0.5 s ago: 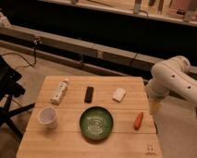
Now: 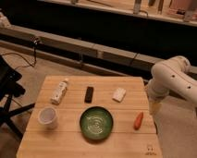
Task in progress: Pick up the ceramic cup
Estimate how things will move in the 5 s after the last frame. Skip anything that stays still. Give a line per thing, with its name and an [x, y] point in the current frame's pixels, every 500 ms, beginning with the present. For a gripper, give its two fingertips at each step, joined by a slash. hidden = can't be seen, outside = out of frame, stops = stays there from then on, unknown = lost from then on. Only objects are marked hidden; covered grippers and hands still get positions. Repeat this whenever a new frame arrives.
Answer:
robot's right gripper: [150, 113]/[145, 90] [150, 113]/[145, 90] [150, 113]/[145, 90] [149, 112]/[143, 90] [147, 110]/[140, 88] [144, 108]/[137, 87] [141, 107]/[133, 86] [140, 106]/[132, 85] [138, 105]/[130, 84] [137, 105]/[128, 83] [133, 99]/[117, 81]

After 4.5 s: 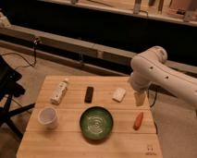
robot's right gripper: [137, 105]/[128, 83] [133, 99]/[117, 81] [123, 101]/[101, 87] [114, 110]/[91, 98] [109, 111]/[86, 100] [104, 111]/[81, 100] [100, 107]/[76, 97] [94, 107]/[70, 97] [87, 108]/[63, 98] [81, 108]/[57, 99] [78, 109]/[54, 100]

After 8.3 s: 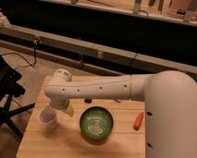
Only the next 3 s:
robot's right gripper: [69, 116]/[47, 110] [70, 117]/[48, 110] [70, 117]/[49, 111] [66, 119]/[43, 115] [66, 121]/[44, 117] [61, 118]/[50, 116] [57, 115]/[54, 115]

